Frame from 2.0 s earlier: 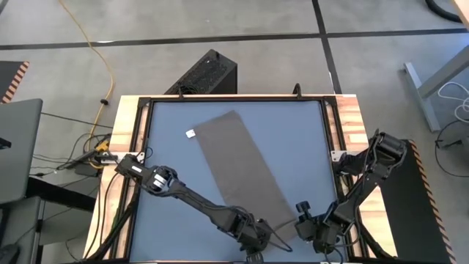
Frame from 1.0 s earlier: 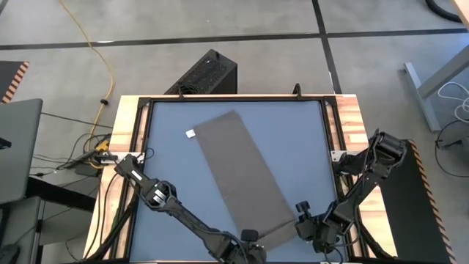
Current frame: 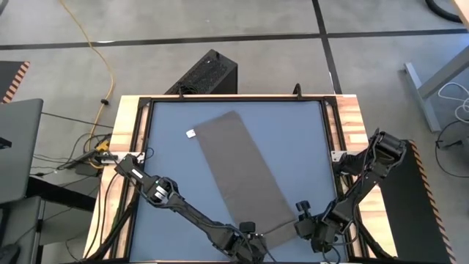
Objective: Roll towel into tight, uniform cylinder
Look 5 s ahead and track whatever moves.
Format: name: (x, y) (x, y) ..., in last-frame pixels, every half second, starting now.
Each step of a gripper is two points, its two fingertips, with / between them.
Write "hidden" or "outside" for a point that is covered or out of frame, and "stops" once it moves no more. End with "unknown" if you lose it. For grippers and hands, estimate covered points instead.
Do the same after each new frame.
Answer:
robot's left gripper: (253, 248)/(253, 258) (249, 246)/(250, 252) (261, 262)/(261, 262) outside (262, 260)/outside (269, 256)/outside (268, 262)/outside (260, 254)/outside (264, 261)/(263, 262) (265, 261)/(265, 261) (265, 258)/(265, 258)
robot's right gripper: (297, 231)/(295, 225) (298, 228)/(297, 225) (303, 233)/(303, 232) (304, 232)/(304, 232) (302, 232)/(302, 231) (300, 231)/(300, 230) stops

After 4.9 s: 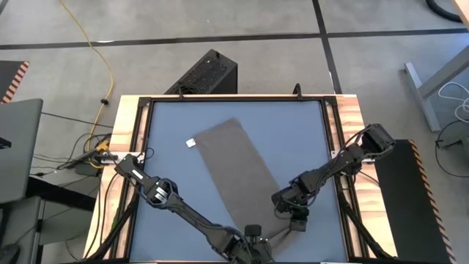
robot's left gripper: (265, 258)/(265, 259) (256, 249)/(256, 249) (259, 256)/(259, 257) (249, 254)/(250, 260) (255, 249)/(255, 256) (257, 245)/(258, 254) (259, 242)/(260, 252) (253, 243)/(255, 252) (256, 252)/(256, 252) stops
robot's right gripper: (298, 230)/(298, 230) (295, 229)/(295, 228) (294, 231)/(294, 231) (291, 231)/(291, 230) (285, 224)/(285, 224) (286, 223)/(286, 223) (287, 223)/(287, 222) (286, 223)/(287, 222) (288, 225)/(289, 222) (292, 214)/(293, 210) (245, 160)/(245, 160)

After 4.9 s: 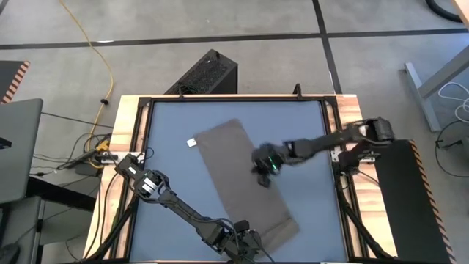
gray towel: (244, 187) (248, 185) (253, 182) (253, 180) (252, 177) (252, 176) (252, 175) (253, 176) (258, 177) stops
robot's left gripper: (258, 253)/(258, 253) (255, 253)/(255, 253) (250, 248)/(250, 248) (250, 246)/(250, 246) (240, 230)/(240, 230) (243, 223)/(243, 223) (243, 224)/(243, 224) (243, 224)/(243, 224) (248, 226)/(248, 226) stops
robot's right gripper: (251, 173)/(251, 171) (247, 154)/(247, 153) (266, 132)/(266, 132) (281, 165)/(281, 165) (289, 199)/(289, 199) (282, 210)/(281, 206) (281, 211)/(279, 203) (283, 218)/(280, 210) (288, 217)/(288, 217) (287, 217)/(285, 209) (288, 219)/(285, 208)

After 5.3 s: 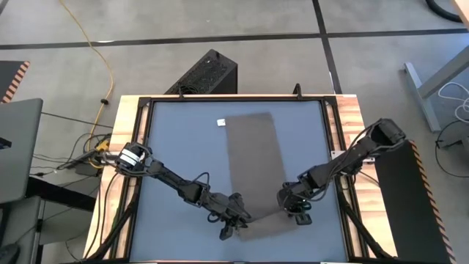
robot's left gripper: (248, 226)/(248, 226) (254, 226)/(254, 226) (253, 239)/(253, 239) (243, 231)/(243, 231) (240, 223)/(240, 223) (238, 225)/(238, 225) (239, 223)/(239, 223) (240, 221)/(240, 223) (231, 212)/(230, 218) (237, 230)/(235, 236) (238, 234)/(235, 243)
robot's right gripper: (289, 217)/(287, 213) (296, 212)/(296, 212) (307, 226)/(307, 226) (295, 224)/(295, 224) (291, 216)/(291, 215) (299, 215)/(298, 206) (296, 234)/(292, 224) (287, 233)/(283, 223) (284, 233)/(281, 223) stops

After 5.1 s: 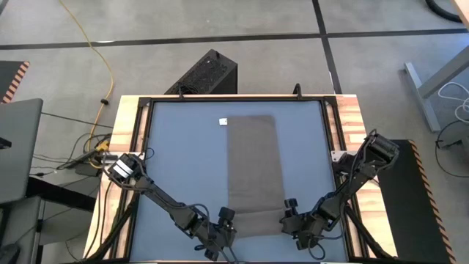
robot's left gripper: (237, 233)/(234, 243) (235, 230)/(232, 239) (232, 235)/(232, 236) (234, 238)/(234, 238) (233, 237)/(233, 237) (234, 237)/(234, 237) (234, 237)/(234, 237) (235, 238)/(235, 238) (230, 238)/(230, 238) (220, 235)/(220, 238) (242, 234)/(241, 238)
robot's right gripper: (281, 231)/(279, 221) (281, 229)/(280, 222) (288, 232)/(288, 232) (292, 235)/(292, 232) (291, 247)/(285, 233) (285, 252)/(280, 241) (280, 238)/(278, 231) (286, 235)/(286, 234) (285, 229)/(285, 228) (282, 224)/(282, 224) (281, 224)/(281, 223)

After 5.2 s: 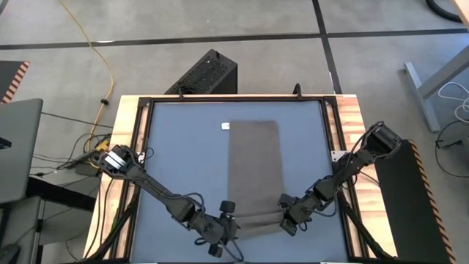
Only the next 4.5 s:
robot's left gripper: (241, 230)/(239, 238) (239, 231)/(237, 243) (237, 234)/(237, 235) (228, 228)/(229, 228) stops
robot's right gripper: (281, 224)/(281, 223) (280, 223)/(281, 223) (281, 224)/(282, 224) (282, 226)/(283, 225) (286, 227)/(287, 225) (294, 247)/(292, 243) (288, 246)/(284, 238) (282, 238)/(277, 228) (279, 228)/(276, 218) (279, 222)/(279, 221)

